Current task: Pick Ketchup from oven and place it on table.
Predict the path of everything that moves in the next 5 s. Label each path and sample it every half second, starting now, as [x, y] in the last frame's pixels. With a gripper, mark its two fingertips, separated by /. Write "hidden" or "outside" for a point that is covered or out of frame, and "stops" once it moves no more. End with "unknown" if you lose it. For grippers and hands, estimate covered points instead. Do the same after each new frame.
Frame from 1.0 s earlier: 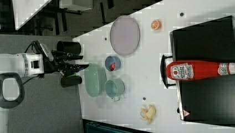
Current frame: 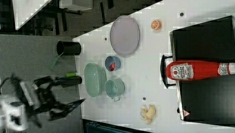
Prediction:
red ketchup bottle: [199, 70] [199, 70] [199, 70] [199, 69] [191, 66] [140, 56] [96, 50] [116, 62] [141, 74] [144, 73] [145, 72]
robot gripper: [78, 79]/[85, 99] [130, 73]/[135, 96] [179, 67]/[181, 93] [180, 64]/[183, 85] [173, 60]/[177, 78] [126, 51]/[135, 70] [85, 48]/[98, 65] [105, 61]/[116, 75] [130, 75]/[139, 86] [129, 69]/[137, 81] [111, 66]/[119, 79]

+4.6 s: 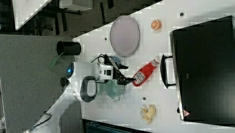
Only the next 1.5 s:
robot gripper: [129, 68]/[136, 79] [104, 65]/[112, 79] [80, 63]/[88, 78] [73, 62]/[82, 77]

